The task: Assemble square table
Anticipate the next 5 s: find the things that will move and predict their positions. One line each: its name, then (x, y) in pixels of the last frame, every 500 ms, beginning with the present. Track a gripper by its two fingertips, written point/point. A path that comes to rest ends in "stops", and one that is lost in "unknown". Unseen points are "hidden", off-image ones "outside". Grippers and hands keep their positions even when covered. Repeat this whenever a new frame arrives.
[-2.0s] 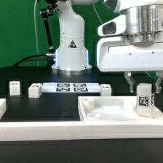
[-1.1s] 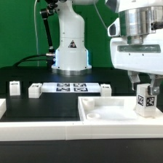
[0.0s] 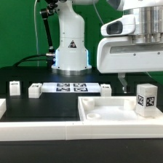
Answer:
gripper: (132, 93)/outside (132, 93)/(161, 90) (137, 93)/(155, 91) (139, 92)/(153, 91) (140, 92)/(154, 93) (143, 92)/(153, 94) (144, 92)/(152, 94) (139, 91)/(158, 96) (137, 92)/outside (135, 93)/outside (134, 93)/outside

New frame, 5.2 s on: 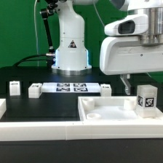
white tagged table leg: (147, 102) (147, 102) (147, 102) (146, 102) (146, 102) (146, 102) (147, 102) (147, 102) (146, 102) (144, 102) (142, 102)
gripper: (134, 94)/outside (142, 93)/(155, 92) (141, 93)/(155, 93) (141, 92)/(154, 93) (143, 92)/(152, 94) (140, 92)/(154, 95) (137, 91)/outside (134, 92)/outside (132, 94)/(162, 93) (129, 95)/(156, 92) (137, 94)/(149, 93)

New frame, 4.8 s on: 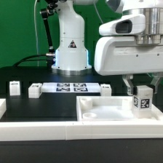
gripper: (133, 95)/(152, 93) (136, 94)/(149, 94) (138, 93)/(152, 94) (141, 93)/(152, 94) (145, 92)/(152, 94) (147, 92)/(151, 94) (142, 90)/(159, 94) (138, 91)/outside (132, 93)/outside (131, 94)/(162, 94) (138, 94)/(152, 94)

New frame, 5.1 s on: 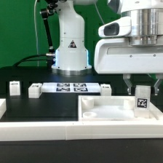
white tagged table leg: (142, 102) (135, 102) (130, 102) stops
white square tabletop: (115, 110) (110, 109) (105, 108) stops
gripper: (137, 94)/(151, 94) (126, 93)/(139, 95) (125, 90)/(154, 92) (121, 88)/(152, 90) (121, 87)/(152, 88) (117, 89)/(146, 89) (115, 89)/(142, 89) (109, 89)/(134, 89) (102, 86)/(126, 86) (97, 85)/(120, 85) (96, 86)/(118, 85)

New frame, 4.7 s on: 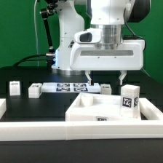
white tagged table leg: (106, 90) (106, 90) (106, 90) (106, 90) (106, 90) (106, 90) (106, 90) (106, 90) (106, 90) (104, 90) (102, 87)
gripper: (94, 85)/(117, 85) (95, 86)/(118, 85) (96, 85)/(118, 85) (98, 85)/(121, 84) (94, 87)/(116, 87) (93, 88)/(115, 89) (93, 90)/(115, 91) (96, 92)/(118, 92) (94, 94)/(115, 95) (100, 95)/(109, 95) (97, 92)/(107, 92)

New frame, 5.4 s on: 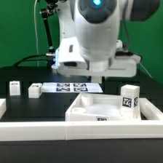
white tagged table leg: (97, 77) (94, 78) (96, 73) (94, 67) (89, 68) (84, 72) (78, 75) (78, 78) (72, 81) (76, 84) (77, 86)
gripper: (90, 78)/(100, 78) (88, 81)/(100, 81) (91, 72)/(102, 72) (91, 74)/(102, 74) (85, 56)/(98, 55) (76, 58)/(89, 58) (70, 60)/(84, 61) (72, 65)/(86, 65) (66, 68)/(80, 69) (71, 70)/(85, 70) (70, 71)/(84, 71)

